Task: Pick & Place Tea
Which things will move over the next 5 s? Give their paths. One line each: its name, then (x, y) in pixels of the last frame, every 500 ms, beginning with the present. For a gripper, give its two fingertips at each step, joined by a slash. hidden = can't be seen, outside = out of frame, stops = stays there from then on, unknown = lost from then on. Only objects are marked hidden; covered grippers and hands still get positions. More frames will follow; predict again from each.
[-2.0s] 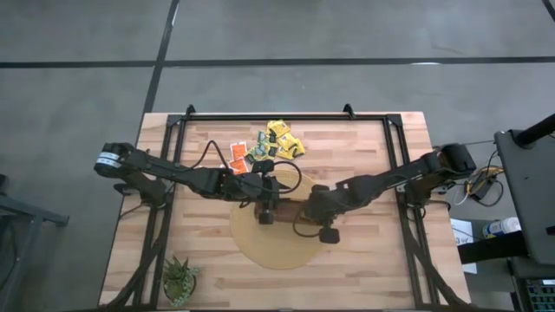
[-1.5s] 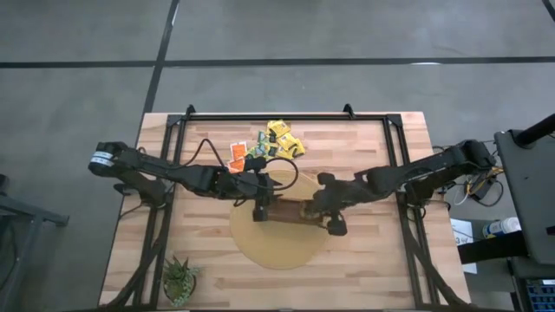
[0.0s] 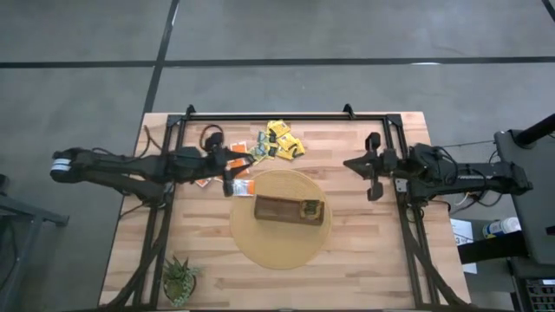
robot's left gripper: (249, 154)/(251, 163) (242, 158)/(244, 166) (235, 161)/(237, 169) (233, 165)/(235, 172) (230, 164)/(232, 170) (227, 168)/(231, 172) (224, 176)/(229, 178) (230, 182)/(235, 185) (232, 186)/(237, 189) (236, 186)/(241, 189) (237, 186)/(240, 188)
robot's right gripper: (344, 162)/(344, 162) (358, 169)/(358, 169) (367, 175)/(366, 175) (351, 185)/(351, 185) stops

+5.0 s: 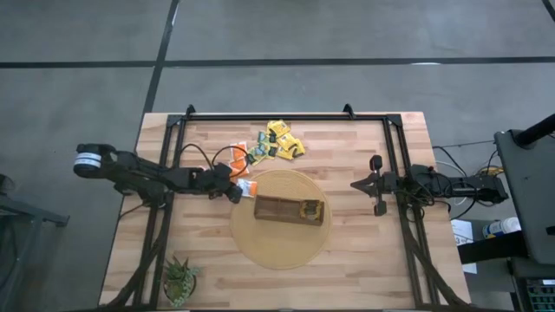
white and orange tea packet: (246, 188) (253, 185) (255, 181) (262, 187) (269, 201) stops
robot's left gripper: (237, 186)/(240, 188) (248, 180)/(248, 180) (250, 170)/(250, 170) (257, 188)/(257, 188) (260, 199)/(260, 199) (267, 206)/(267, 206) (266, 202)/(266, 202) (269, 201)/(269, 201) (268, 191)/(269, 197) (253, 176)/(256, 182) (226, 163)/(231, 168)

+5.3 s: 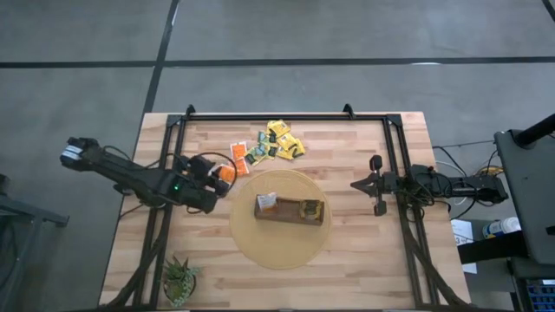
orange tea packet: hidden hidden hidden (212, 175) (221, 174) (224, 174) (234, 169) (244, 183) (258, 208) (268, 211) (268, 205)
robot's left gripper: (216, 163)/(222, 167) (213, 169)/(218, 172) (210, 176)/(215, 179) (206, 179)/(211, 181) (205, 176)/(210, 179) (207, 179)/(208, 179) (221, 179)/(221, 179) (246, 195)/(246, 195) (256, 216)/(256, 216) (265, 219)/(265, 219) (267, 215)/(267, 215)

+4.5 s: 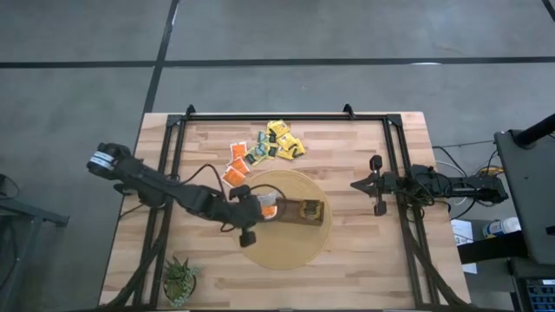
white and orange tea packet: (267, 203) (267, 201) (270, 192) stops
orange tea packet: (268, 211) (268, 205) (271, 195) (270, 195) (270, 195) (270, 195) (268, 197) (266, 198) (265, 198) (267, 198) (271, 199)
robot's left gripper: (265, 219)/(265, 219) (267, 215)/(267, 215) (267, 201)/(267, 201) (266, 198)/(266, 198) (266, 198)/(266, 199) (264, 184)/(266, 189) (263, 183)/(265, 189) (259, 199)/(262, 205) (260, 197)/(264, 202) (261, 197)/(264, 201) (270, 202)/(270, 203)

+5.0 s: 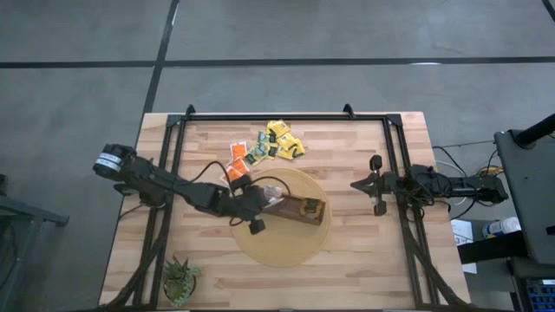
robot's left gripper: (270, 202)/(270, 203) (265, 196)/(265, 196) (266, 200)/(266, 200) (278, 188)/(278, 188) (276, 186)/(276, 191) (279, 184)/(279, 193) (280, 211)/(277, 220) (275, 207)/(273, 214) (277, 201)/(276, 208) (273, 199)/(273, 206) (274, 207)/(274, 209)

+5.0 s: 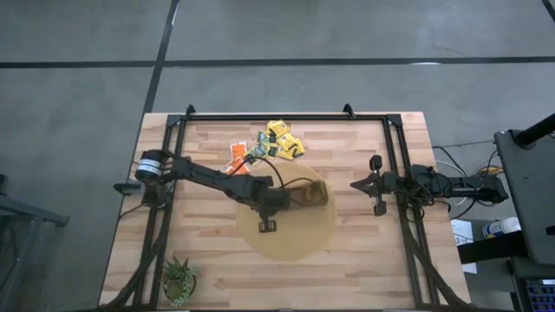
robot's left gripper: (274, 207)/(274, 209) (268, 214)/(268, 215) (263, 213)/(264, 217) (265, 213)/(265, 216) (265, 213)/(265, 216) (266, 213)/(266, 216) (274, 214)/(275, 217) (280, 197)/(282, 201) (260, 164)/(263, 167) (235, 164)/(255, 171) (224, 161)/(246, 168)

